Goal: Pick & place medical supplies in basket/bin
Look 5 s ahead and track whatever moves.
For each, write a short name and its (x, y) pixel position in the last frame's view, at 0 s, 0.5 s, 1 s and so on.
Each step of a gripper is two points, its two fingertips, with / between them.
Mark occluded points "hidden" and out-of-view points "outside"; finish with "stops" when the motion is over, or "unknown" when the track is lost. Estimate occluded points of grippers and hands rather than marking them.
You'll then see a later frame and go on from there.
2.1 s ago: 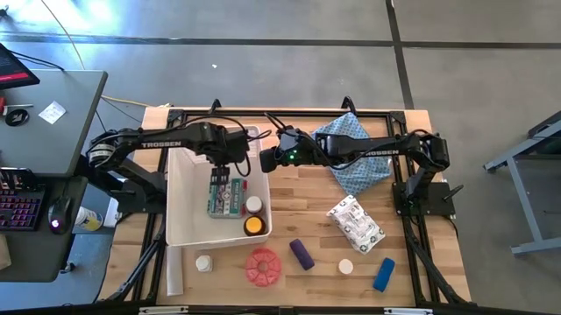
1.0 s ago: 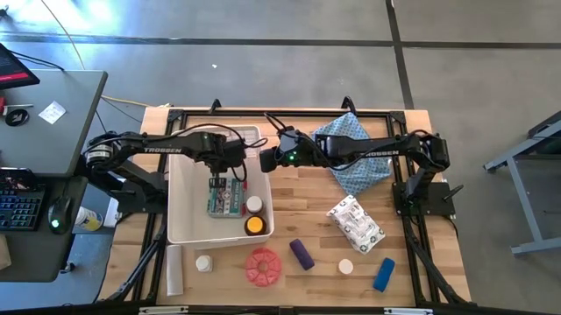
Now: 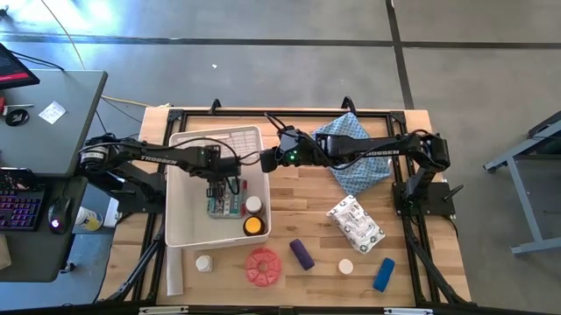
green printed box: (225, 198) (224, 209) (223, 219) stops
robot's left gripper: (219, 171)/(219, 172) (221, 188)/(221, 190) (220, 196)/(220, 196) (214, 200)/(214, 201) (214, 198)/(214, 203) (215, 192)/(214, 198) (209, 188)/(209, 194) (209, 169)/(212, 176) (204, 134)/(209, 141) (194, 123)/(206, 139) (192, 125)/(203, 137)
robot's right gripper: (267, 158)/(267, 158) (267, 158)/(267, 158) (267, 157)/(267, 157) (268, 157)/(268, 157) (265, 156)/(266, 156) (259, 160)/(262, 158) (260, 159)/(264, 156) (264, 155)/(268, 152) (266, 166)/(269, 162) (267, 172)/(270, 168) (268, 172)/(270, 167)

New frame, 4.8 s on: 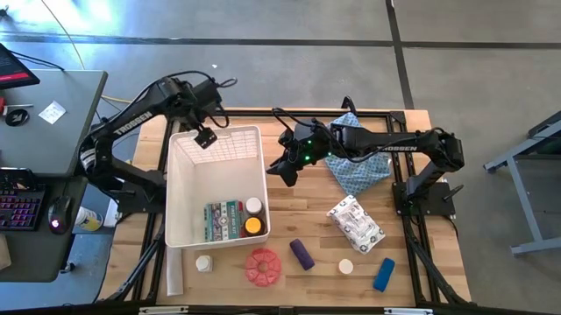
white plastic basket: (217, 187) (217, 187) (218, 184) (219, 180) (220, 178) (218, 179) (208, 180) stops
green printed box: (223, 220) (223, 220) (223, 217) (224, 213) (224, 210) (222, 212) (214, 214) stops
dark bottle with yellow cap: (254, 226) (254, 226) (255, 222) (255, 218) (256, 215) (253, 218) (242, 222) stops
robot's left gripper: (191, 122)/(205, 137) (191, 131)/(197, 141) (193, 131)/(195, 135) (196, 126)/(197, 129) (197, 128)/(197, 129) (198, 128)/(198, 129) (197, 126)/(197, 127) (197, 124)/(197, 129) (194, 117)/(195, 130) (197, 112)/(202, 125) (211, 107)/(216, 113)

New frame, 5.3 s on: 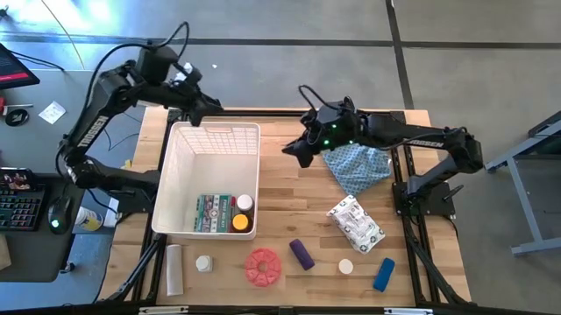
purple bandage roll: (302, 254) (302, 254) (302, 254) (302, 254) (302, 254) (302, 253) (303, 252) (281, 201) (256, 154) (241, 129) (237, 124)
robot's left gripper: (218, 104)/(222, 109) (210, 108)/(210, 114) (229, 145)/(230, 147) (229, 163)/(229, 164) (232, 170)/(232, 172) (233, 171)/(233, 172) (231, 172)/(231, 174) (227, 172)/(228, 174) (211, 149)/(212, 151) (213, 137)/(219, 149) (225, 128)/(234, 141)
robot's right gripper: (282, 152)/(285, 149) (282, 182)/(285, 179) (295, 208)/(299, 203) (284, 232)/(294, 221) (296, 251)/(306, 239) (297, 253)/(307, 242) (299, 253)/(305, 246) (286, 210)/(292, 206) (251, 152)/(255, 148) (237, 121)/(240, 116) (235, 123)/(236, 117)

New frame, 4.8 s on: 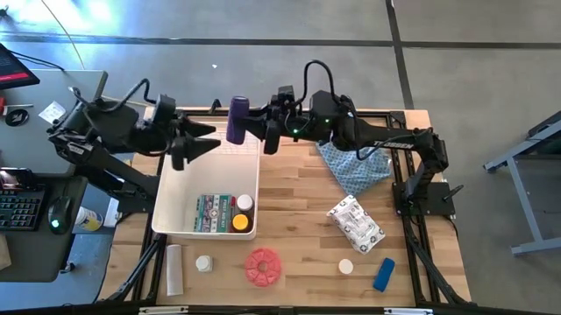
purple bandage roll: (238, 121) (237, 129) (236, 131) (236, 133) (221, 133) (196, 130) (221, 159) (236, 167) (240, 173) (245, 188) (245, 188)
robot's left gripper: (218, 129)/(223, 142) (237, 129)/(247, 142) (244, 133)/(253, 144) (246, 138)/(250, 144) (238, 145)/(242, 151) (203, 136)/(209, 139) (226, 163)/(232, 165) (232, 173)/(238, 174) (231, 177)/(241, 178) (233, 179)/(248, 182) (214, 175)/(224, 181)
robot's right gripper: (236, 120)/(237, 115) (235, 132)/(235, 126) (234, 133)/(235, 127) (234, 133)/(235, 127) (236, 139)/(237, 133) (244, 170)/(244, 163) (254, 170)/(253, 162) (260, 170)/(260, 161) stops

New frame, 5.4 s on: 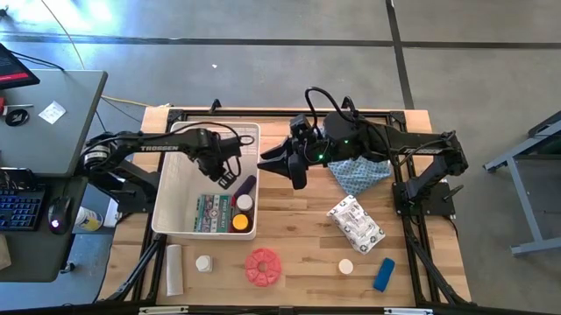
robot's left gripper: (215, 176)/(217, 178) (223, 187)/(225, 190) (225, 188)/(225, 188) (215, 187)/(216, 188) (212, 182)/(214, 184) (214, 169)/(216, 170) (215, 154)/(217, 156) stops
robot's right gripper: (260, 166)/(261, 158) (260, 165)/(262, 157) (262, 162)/(266, 154) (309, 192)/(315, 185) (354, 250)/(360, 244) (371, 287)/(376, 283) (388, 301)/(394, 295) (381, 294)/(381, 284) (389, 286)/(380, 270) (390, 281)/(381, 266) (381, 278)/(377, 270)

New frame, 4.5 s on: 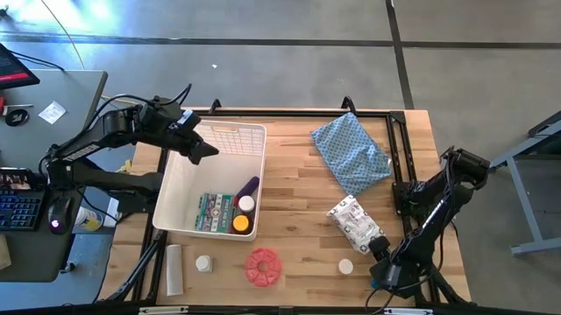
blue bandage roll: (382, 275) (374, 277) (350, 260) (284, 184) (250, 161) (250, 153) (251, 146) (251, 140) (251, 139) (246, 141) (228, 143)
robot's left gripper: (217, 151)/(218, 152) (217, 151)/(218, 152) (218, 152)/(220, 153) (221, 141)/(221, 144) (218, 122)/(217, 136) (235, 118)/(236, 137) (244, 123)/(242, 138) (254, 127)/(253, 143) (254, 134)/(253, 139) (248, 133)/(248, 138) (230, 146)/(232, 151)
robot's right gripper: (390, 281)/(381, 266) (381, 278)/(377, 270) (362, 259)/(361, 256) (287, 187)/(287, 183) (254, 168)/(255, 165) (252, 160)/(253, 156) (255, 153)/(255, 150) (253, 151)/(254, 148) (254, 149)/(255, 146) (261, 154)/(263, 147) (286, 149)/(291, 138)

